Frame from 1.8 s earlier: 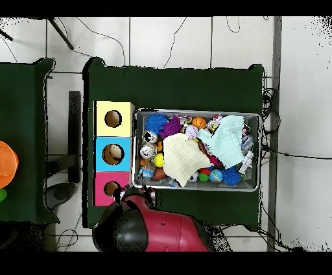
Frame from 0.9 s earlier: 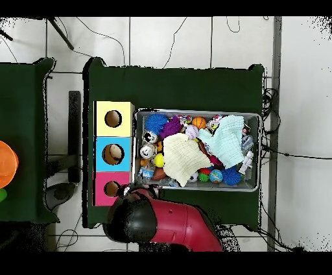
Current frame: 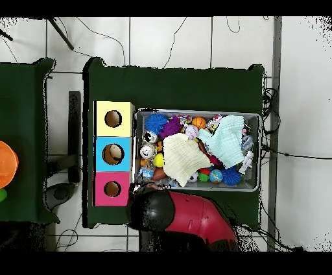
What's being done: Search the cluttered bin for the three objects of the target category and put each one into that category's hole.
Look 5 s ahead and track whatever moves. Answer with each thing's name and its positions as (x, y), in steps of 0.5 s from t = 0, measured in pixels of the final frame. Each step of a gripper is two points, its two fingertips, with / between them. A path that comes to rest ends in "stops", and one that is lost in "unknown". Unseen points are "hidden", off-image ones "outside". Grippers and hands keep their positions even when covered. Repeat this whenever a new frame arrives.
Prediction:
gripper: (143, 186)/(155, 187) (148, 186)/(160, 187) (154, 186)/(165, 188) (158, 181)/(169, 183) (160, 178)/(170, 180) (159, 181)/(171, 183) (163, 174)/(175, 176) (173, 164)/(184, 166) (177, 154)/(188, 156) (174, 135)/(185, 137) (173, 112)/(185, 113)

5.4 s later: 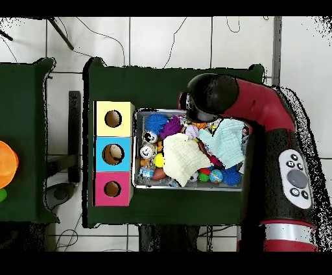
gripper: (191, 105)/(202, 106) (229, 106)/(241, 108) (239, 110)/(251, 113) (230, 104)/(241, 106) (219, 102)/(231, 104) (214, 105)/(225, 106) (211, 102)/(222, 103) (210, 104)/(221, 105) (208, 106)/(219, 108) (205, 105)/(216, 107) (200, 108)/(211, 109)

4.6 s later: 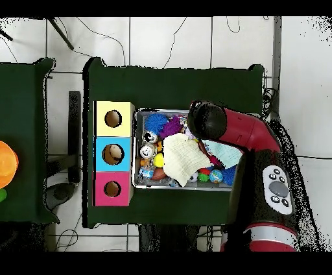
green plastic cup: (1, 195) (1, 195) (1, 195) (1, 195) (1, 195) (2, 195) (9, 193) (17, 190) stops
gripper: (204, 106)/(215, 107) (200, 108)/(211, 110) (199, 110)/(209, 112) (197, 112)/(207, 114) (191, 112)/(201, 114) (187, 112)/(197, 114) (195, 113)/(205, 115) (198, 113)/(207, 116) (193, 112)/(203, 114) (192, 112)/(202, 114) (190, 118)/(200, 120)

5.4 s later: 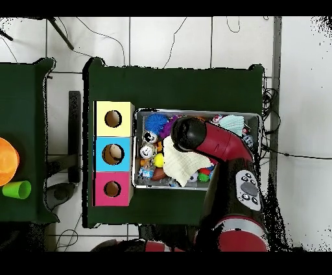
gripper: (184, 130)/(194, 132) (184, 133)/(194, 135) (183, 137)/(193, 139) (181, 142)/(191, 144) (182, 141)/(191, 143) (185, 140)/(194, 143) (185, 139)/(194, 142) (182, 138)/(190, 140) (182, 137)/(191, 141) (184, 138)/(193, 142) (187, 139)/(193, 142)

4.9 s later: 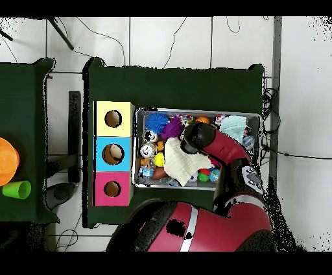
cream cloth: (186, 158) (186, 158) (186, 158) (186, 158) (186, 158) (186, 158) (186, 158) (187, 158) (187, 158) (189, 158) (194, 159)
gripper: (186, 138)/(194, 142) (190, 140)/(190, 140) (190, 140)/(190, 140) (192, 140)/(192, 140) (195, 138)/(195, 138) (196, 138)/(196, 138) (196, 138)/(196, 138) (198, 140)/(198, 140) (200, 139)/(200, 139) (204, 138)/(204, 138) (222, 141)/(222, 141)

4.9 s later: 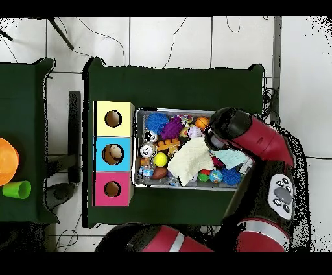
cream cloth: (193, 158) (200, 160) (204, 161) stops
gripper: (218, 140)/(218, 140) (235, 149)/(235, 149) (240, 145)/(240, 145) (238, 142)/(238, 142) (234, 140)/(239, 143) (232, 138)/(241, 144) (230, 136)/(239, 142) (221, 131)/(231, 136) (220, 126)/(230, 131) (216, 127)/(225, 132) (205, 128)/(214, 133)

